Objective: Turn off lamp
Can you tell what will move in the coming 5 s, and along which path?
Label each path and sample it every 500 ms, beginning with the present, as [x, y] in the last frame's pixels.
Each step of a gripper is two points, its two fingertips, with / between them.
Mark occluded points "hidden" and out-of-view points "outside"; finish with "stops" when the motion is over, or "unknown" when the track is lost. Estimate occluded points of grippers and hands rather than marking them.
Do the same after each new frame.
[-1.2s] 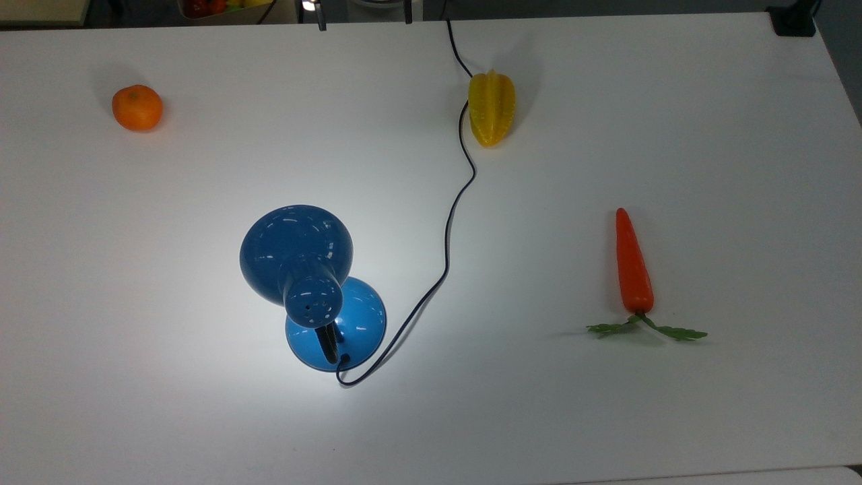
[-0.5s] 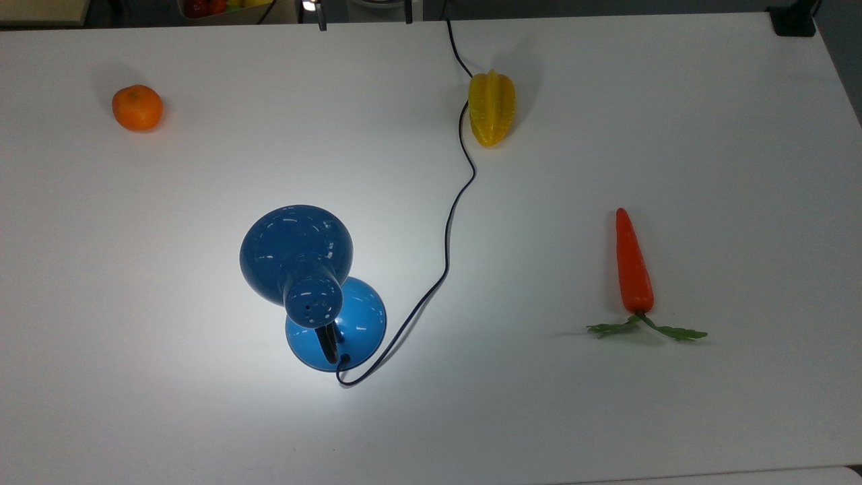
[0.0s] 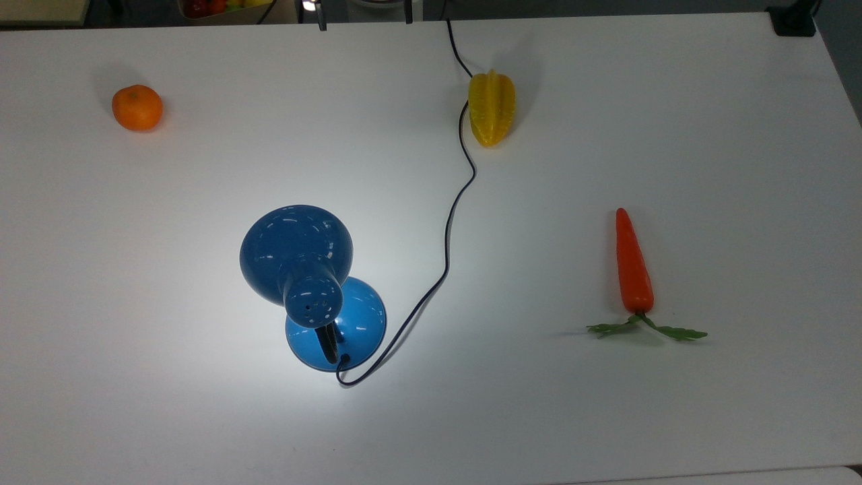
black robot gripper: [323, 30]/[408, 23] [342, 34]/[396, 30] [361, 36]/[378, 35] [366, 37]/[373, 37] [364, 49]/[370, 49] [359, 71]/[365, 71] [351, 133]/[358, 133] [342, 175]/[349, 175] [334, 215]/[339, 215] [326, 246]/[332, 246] [325, 271]/[330, 271]

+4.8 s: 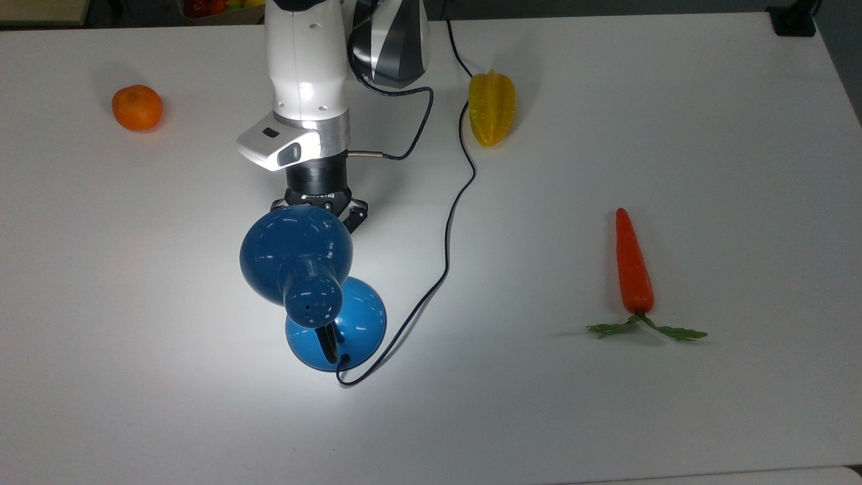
black robot gripper: [325, 264]/[330, 264] [326, 286]/[331, 286] [327, 291]/[333, 291] [327, 291]/[333, 291] [327, 292]/[333, 292] [327, 292]/[332, 292] [321, 264]/[330, 263] [304, 196]/[334, 197] [268, 94]/[341, 101] [260, 16]/[337, 24] outside

